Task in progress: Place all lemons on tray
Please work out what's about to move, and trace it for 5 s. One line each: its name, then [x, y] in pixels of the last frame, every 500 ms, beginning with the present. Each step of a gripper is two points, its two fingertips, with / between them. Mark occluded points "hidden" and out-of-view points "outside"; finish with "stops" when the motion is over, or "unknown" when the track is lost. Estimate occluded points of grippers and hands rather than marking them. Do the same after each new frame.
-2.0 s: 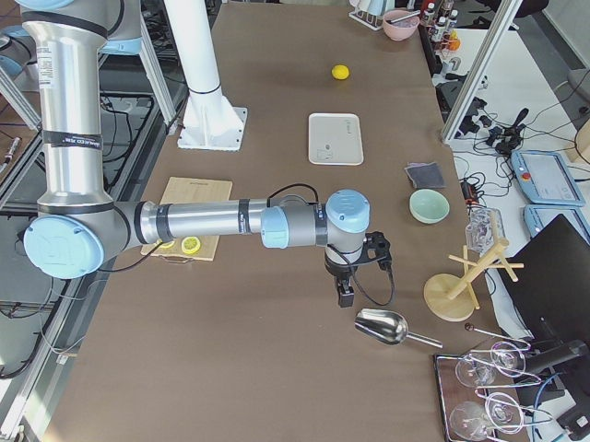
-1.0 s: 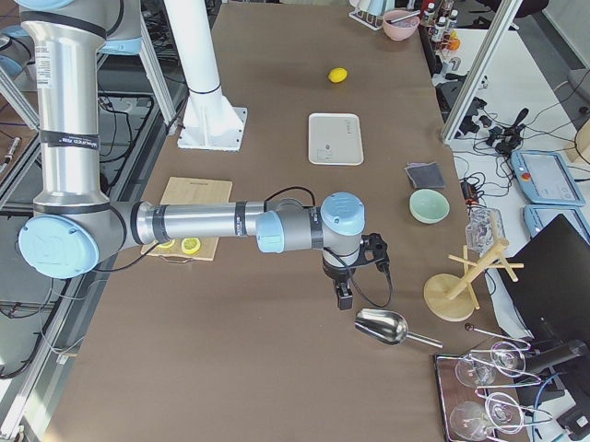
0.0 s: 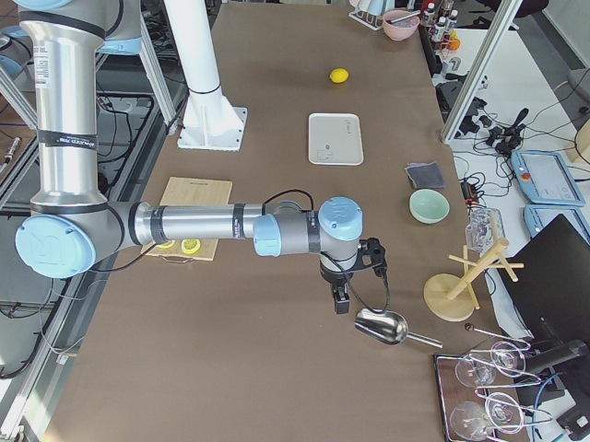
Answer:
yellow lemon: [339, 75] [339, 75] [339, 75] [339, 75] [339, 75] [339, 75] [339, 75] [339, 76] [340, 77] [344, 80] [346, 86]
left gripper: outside outside outside [330, 17]/[330, 12] [333, 32]/[333, 28] [337, 60]/[337, 55] [341, 75]/[340, 69] [342, 78]/[341, 72] [341, 80]/[341, 74] [346, 83]/[346, 77] [348, 90]/[348, 83]
right gripper: [342, 313]/[341, 301] [343, 308]/[342, 296] [346, 297]/[345, 285] [352, 271]/[351, 260] [355, 250]/[353, 238] [354, 230]/[353, 219] [351, 221]/[351, 210] [348, 219]/[348, 209] [347, 218]/[348, 208] [345, 215]/[349, 205] [344, 213]/[351, 205]

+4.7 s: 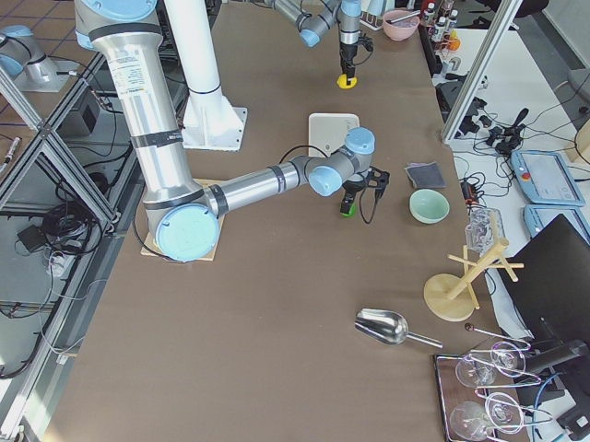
yellow lemon: [347, 81] [345, 90] [344, 99] [341, 104] [337, 107] [334, 109] [332, 114] [330, 117] hidden [333, 119] [333, 119]
green lime: [348, 208] [348, 208] [348, 207] [350, 203] [355, 195] [360, 186] [353, 166] [347, 153] [346, 152] hidden hidden
left gripper: [349, 85]/[348, 78] [348, 94]/[347, 87] [346, 102]/[345, 96] [342, 108]/[342, 101] [339, 110]/[338, 104] [336, 113]/[335, 106] [333, 117]/[332, 111] [333, 117]/[332, 110] [336, 110]/[336, 102] [337, 99]/[336, 92] [335, 79]/[334, 73]
right gripper: [345, 214]/[350, 204] [343, 212]/[352, 205] [341, 211]/[354, 205] [343, 206]/[356, 201] [348, 197]/[361, 193] [353, 188]/[366, 184] [346, 168]/[359, 164] [341, 155]/[354, 150] [339, 152]/[353, 147] [343, 172]/[352, 165] [343, 214]/[348, 205]

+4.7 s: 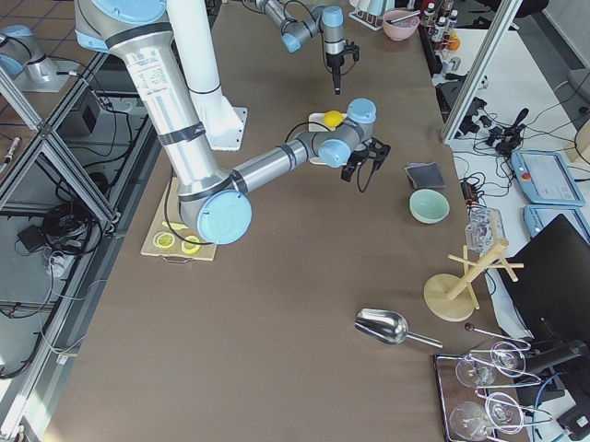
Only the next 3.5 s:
left gripper: [337, 94]/[336, 87] [333, 69]/[333, 62] [329, 43]/[329, 38] [328, 31]/[328, 26] [328, 25]/[328, 19] [328, 20]/[328, 15] [329, 16]/[329, 11] [330, 10]/[330, 6]
right gripper: [345, 180]/[351, 172] [342, 239]/[346, 229] [340, 297]/[340, 286] [340, 319]/[339, 307] [342, 326]/[341, 313] [343, 329]/[342, 317] [343, 328]/[342, 316] [347, 326]/[346, 314]

